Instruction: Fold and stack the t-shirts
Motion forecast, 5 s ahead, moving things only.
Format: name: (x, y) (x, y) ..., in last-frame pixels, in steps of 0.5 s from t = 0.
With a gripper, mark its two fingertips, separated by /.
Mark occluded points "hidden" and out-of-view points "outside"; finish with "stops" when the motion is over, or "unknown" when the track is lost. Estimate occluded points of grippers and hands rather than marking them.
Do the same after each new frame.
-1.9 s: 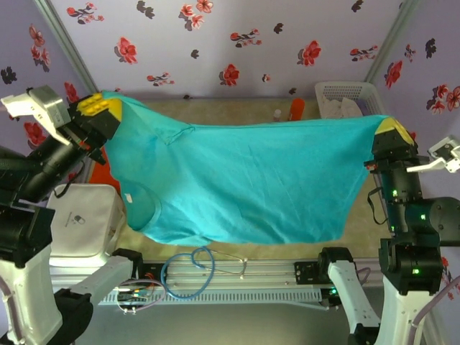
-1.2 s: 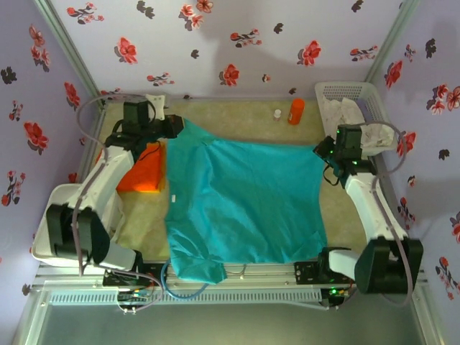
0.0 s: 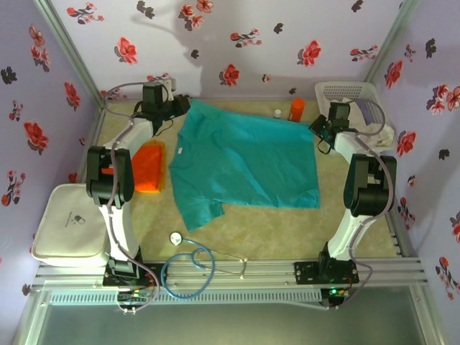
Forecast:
teal t-shirt: (240, 162) (240, 171) (240, 174) (240, 175) (240, 175) (240, 175) (240, 175) (240, 175) (238, 174) (235, 172) (234, 171)
robot's left gripper: (188, 103)/(188, 103) (186, 125)/(186, 125) (186, 142)/(187, 142) (183, 158)/(187, 155) (169, 138)/(175, 133) (175, 129)/(180, 124) (181, 132)/(185, 128) (182, 127)/(184, 124) (181, 125)/(181, 125) (169, 128)/(169, 128) (165, 130)/(170, 123)
robot's right gripper: (318, 127)/(318, 127) (316, 146)/(316, 146) (315, 153)/(315, 153) (314, 159)/(315, 160) (312, 149)/(323, 156) (298, 141)/(307, 148) (297, 136)/(306, 143) (299, 136)/(306, 141) (301, 136)/(307, 140) (304, 136)/(309, 139) (303, 137)/(311, 143)

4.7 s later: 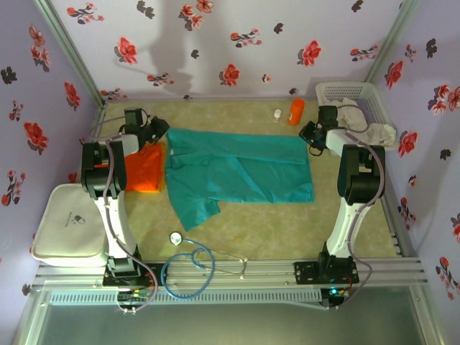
teal t-shirt: (234, 171) (234, 171) (234, 171) (237, 170) (243, 170) (246, 170) (246, 170) (246, 170) (246, 170) (244, 171) (241, 174)
robot's left gripper: (167, 127)/(168, 126) (162, 125)/(168, 118) (173, 137)/(180, 130) (182, 166)/(190, 162) (187, 179)/(195, 175) (187, 186)/(196, 183) (193, 216)/(203, 213) (203, 232)/(213, 230) (206, 230)/(213, 230) (205, 229)/(205, 229) (191, 228)/(191, 228)
robot's right gripper: (304, 135)/(309, 139) (304, 142)/(314, 150) (284, 158)/(299, 167) (283, 170)/(297, 178) (291, 163)/(306, 173) (307, 171)/(325, 185) (319, 186)/(334, 201) (324, 186)/(340, 201) (324, 189)/(339, 203) (319, 191)/(331, 202) (318, 191)/(328, 200)

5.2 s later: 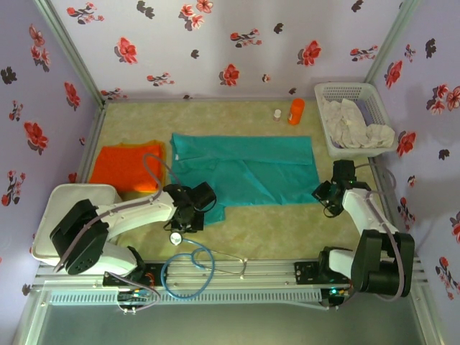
teal t-shirt: (241, 175) (241, 175) (241, 175) (243, 175) (244, 174) (244, 166) (244, 163) (243, 164) (243, 165) (243, 163) (243, 161)
robot's left gripper: (191, 228)/(191, 228) (192, 228)/(192, 228) (192, 228)/(192, 228) (193, 227)/(193, 227) (197, 214)/(197, 214) (186, 185)/(186, 185) (185, 167)/(185, 167) (182, 171)/(182, 171) (184, 163)/(184, 163) (186, 148)/(186, 148) (188, 143)/(188, 143)
robot's right gripper: (318, 196)/(327, 205) (316, 200)/(324, 208) (317, 202)/(323, 207) (319, 203)/(323, 206) (319, 199)/(319, 199) (315, 180)/(315, 180) (316, 180)/(316, 180) (317, 200)/(317, 200) (313, 186)/(313, 186) (311, 182)/(311, 182) (311, 177)/(311, 177)

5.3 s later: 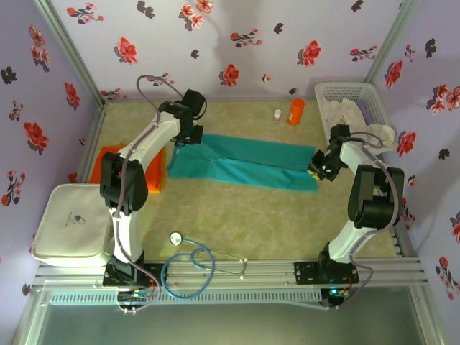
robot's left gripper: (189, 140)/(189, 140) (192, 137)/(192, 137) (185, 138)/(197, 140) (192, 163)/(208, 159) (203, 156)/(219, 146) (206, 155)/(220, 144) (207, 161)/(222, 150) (212, 149)/(227, 139) (218, 148)/(234, 140) (202, 153)/(221, 149) (192, 168)/(211, 163)
robot's right gripper: (311, 173)/(313, 175) (305, 163)/(318, 175) (304, 170)/(316, 183) (302, 169)/(315, 183) (301, 169)/(313, 183) (301, 169)/(313, 183) (301, 169)/(313, 183) (301, 169)/(313, 183) (302, 172)/(314, 185) (298, 153)/(314, 163) (288, 154)/(303, 162)

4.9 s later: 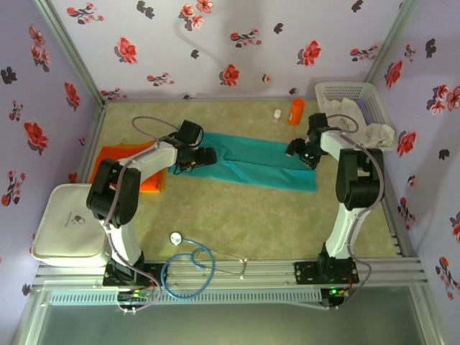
teal t-shirt: (243, 160) (241, 160) (237, 167) (232, 169) (232, 172) stops
robot's left gripper: (193, 165)/(212, 160) (192, 170)/(211, 167) (198, 150)/(215, 148) (215, 143)/(232, 141) (211, 138)/(228, 137) (196, 131)/(209, 128) (196, 137)/(205, 134) (199, 136)/(207, 132) (203, 135)/(204, 134) (204, 126)/(204, 126) (200, 113)/(200, 113)
robot's right gripper: (289, 155)/(304, 163) (287, 155)/(300, 164) (266, 183)/(280, 192) (230, 204)/(244, 213) (227, 211)/(244, 219) (259, 204)/(274, 211) (259, 214)/(270, 218) (260, 209)/(271, 214) (259, 213)/(271, 217) (257, 224)/(262, 226) (264, 226)/(264, 226)

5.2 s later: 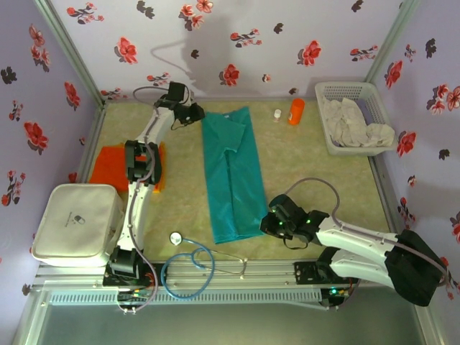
teal t-shirt: (233, 175) (233, 176) (234, 176) (234, 176) (234, 176) (234, 176) (234, 176) (232, 167) (230, 159) (229, 153) (227, 148)
robot's left gripper: (199, 118)/(202, 116) (192, 133)/(201, 128) (193, 172)/(204, 168) (207, 221)/(218, 218) (216, 236)/(224, 233) (217, 237)/(220, 236) (216, 236)/(217, 236) (215, 226)/(215, 226) (206, 195)/(206, 195) (204, 172)/(204, 172) (203, 154)/(203, 154)
robot's right gripper: (263, 226)/(267, 227) (262, 221)/(278, 227) (265, 224)/(272, 227) (268, 228)/(270, 229) (269, 228)/(269, 228) (269, 228)/(274, 230) (269, 230)/(269, 230) (266, 221)/(266, 221) (263, 197)/(263, 197) (256, 166)/(256, 166) (254, 149)/(254, 149)

